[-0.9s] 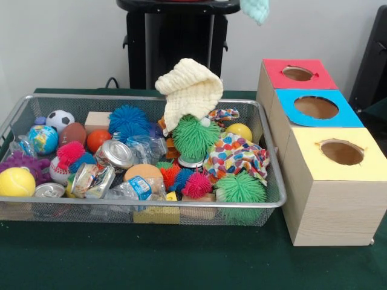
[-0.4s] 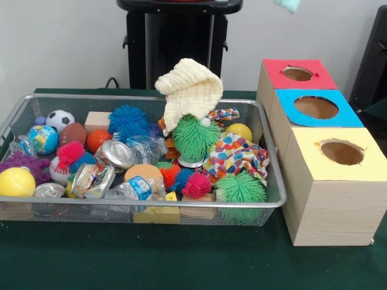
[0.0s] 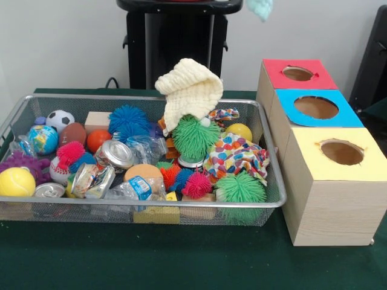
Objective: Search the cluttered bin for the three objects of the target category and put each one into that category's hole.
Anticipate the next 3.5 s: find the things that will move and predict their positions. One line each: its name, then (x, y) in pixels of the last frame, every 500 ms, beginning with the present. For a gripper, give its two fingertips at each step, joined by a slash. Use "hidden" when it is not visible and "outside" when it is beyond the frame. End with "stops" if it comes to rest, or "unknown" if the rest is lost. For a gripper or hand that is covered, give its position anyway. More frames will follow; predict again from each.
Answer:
mint green cloth: (260, 7) (255, 17) (244, 24) (238, 32) (232, 41) (230, 47) (229, 60) (225, 128)
gripper: outside outside outside outside outside outside (226, 5)/(226, 5) (241, 6)/(216, 6)

